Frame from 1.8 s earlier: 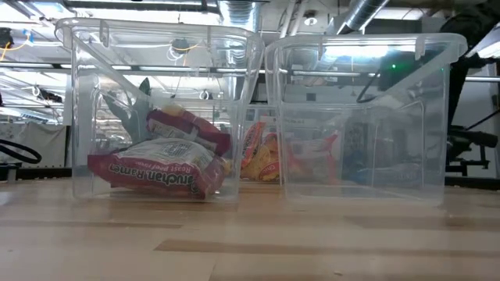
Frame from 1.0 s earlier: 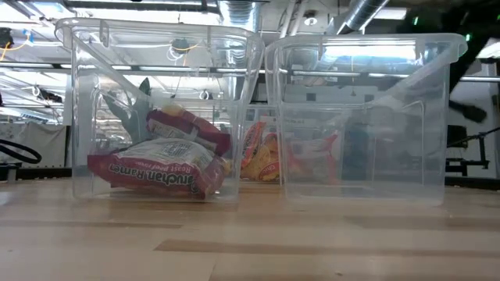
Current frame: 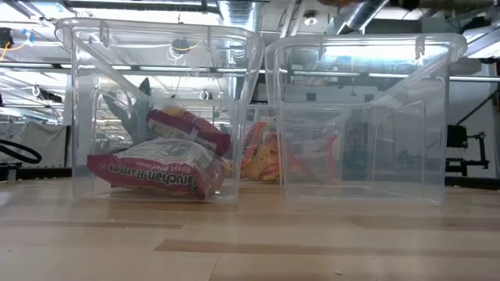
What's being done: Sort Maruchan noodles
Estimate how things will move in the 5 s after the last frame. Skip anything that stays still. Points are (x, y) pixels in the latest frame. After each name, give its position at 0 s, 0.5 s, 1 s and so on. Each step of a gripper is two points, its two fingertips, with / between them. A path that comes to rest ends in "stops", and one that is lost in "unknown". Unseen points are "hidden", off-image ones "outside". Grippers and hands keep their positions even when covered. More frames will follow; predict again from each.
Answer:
blue ramen packet: (348, 0) (359, 10) (345, 57) (341, 72) (340, 108) (339, 145) (337, 174) stops
robot's right gripper: (349, 4)/(349, 4) (379, 29)/(379, 30) (357, 64)/(357, 64) (345, 62)/(344, 63) (346, 47)/(342, 59) outside/(380, 14) outside outside outside/(340, 2) stops

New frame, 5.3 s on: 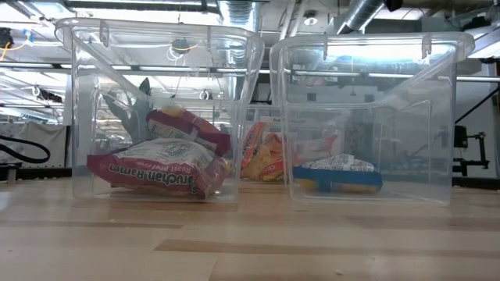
blue ramen packet: hidden hidden hidden (257, 7) (350, 51) (352, 122) (353, 160) stops
robot's left gripper: outside outside outside outside (342, 28)/(342, 28) (327, 42)/(340, 16) outside outside outside stops
robot's right gripper: outside/(338, 6) outside/(338, 7) outside/(337, 4) outside outside outside outside stops

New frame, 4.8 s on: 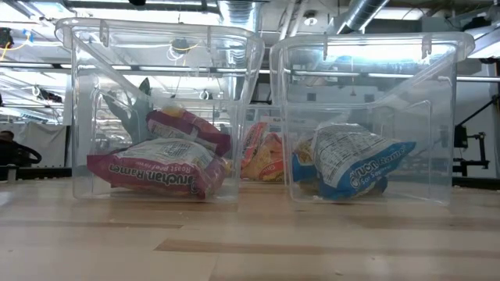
blue ramen packet: hidden hidden hidden hidden hidden hidden hidden (311, 36) (311, 98) (312, 139) (312, 139)
robot's right gripper: outside outside outside outside outside outside outside (316, 2)/(317, 8) outside outside outside

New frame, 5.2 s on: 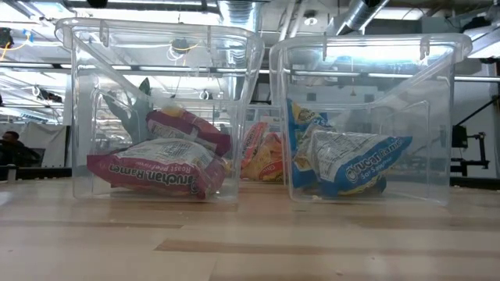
robot's left gripper: outside outside outside outside (120, 8)/(120, 8) (111, 59)/(111, 59) (105, 57)/(105, 57) (108, 59)/(108, 59) stops
robot's right gripper: outside outside outside outside outside outside outside outside (397, 33)/(396, 33) (394, 81)/(393, 81) (397, 90)/(394, 94)

